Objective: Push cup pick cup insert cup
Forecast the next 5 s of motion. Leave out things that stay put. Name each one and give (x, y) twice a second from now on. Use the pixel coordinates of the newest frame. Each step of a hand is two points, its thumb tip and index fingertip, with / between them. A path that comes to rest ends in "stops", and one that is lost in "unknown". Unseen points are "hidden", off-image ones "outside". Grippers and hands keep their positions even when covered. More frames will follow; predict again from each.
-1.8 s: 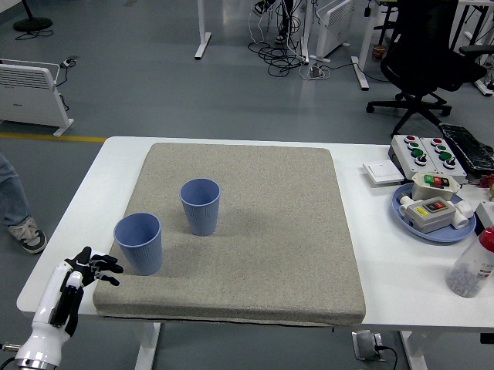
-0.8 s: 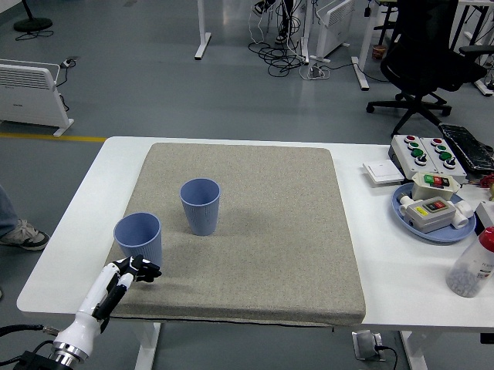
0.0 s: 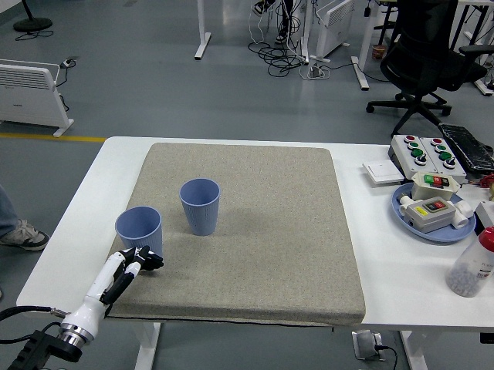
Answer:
blue ribbed cup: (140, 237) (144, 227) (146, 217) (146, 206) (146, 201) (145, 197) (144, 192) stops
white and black robot hand: (147, 247)/(162, 259) (150, 234)/(165, 247) (157, 222)/(171, 234) (160, 208)/(173, 220) (162, 201)/(175, 214) (161, 197)/(173, 210) (159, 190)/(172, 203) (150, 189)/(164, 202) (158, 165)/(156, 150) (194, 180)/(186, 132) (219, 210)/(217, 154)

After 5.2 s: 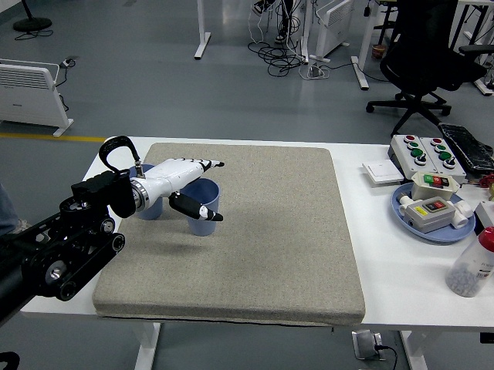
blue ribbed cup: (201, 207) (200, 207) (200, 207) (199, 198) (186, 149) (154, 138) (139, 151) (137, 156) (137, 162) (141, 181) (142, 185)
white and black robot hand: (222, 218)/(223, 164) (217, 219)/(222, 169) (210, 219)/(218, 179) (211, 207)/(215, 171) (198, 160)/(204, 120) (168, 148)/(172, 109) (153, 159)/(155, 123) (150, 163)/(151, 123) (154, 154)/(150, 108) (166, 139)/(150, 88) (124, 89)/(114, 78)

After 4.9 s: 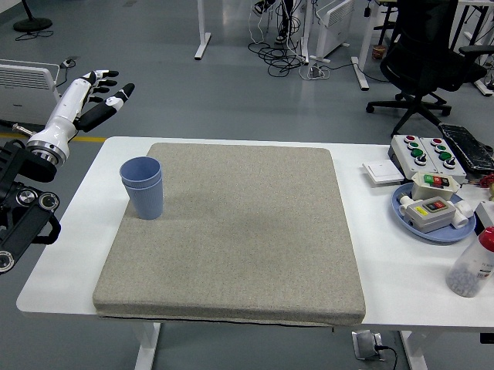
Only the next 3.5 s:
white and black robot hand: (132, 86)/(117, 73) (72, 114)/(90, 113) (54, 165)/(81, 165) (57, 197)/(84, 196) stops

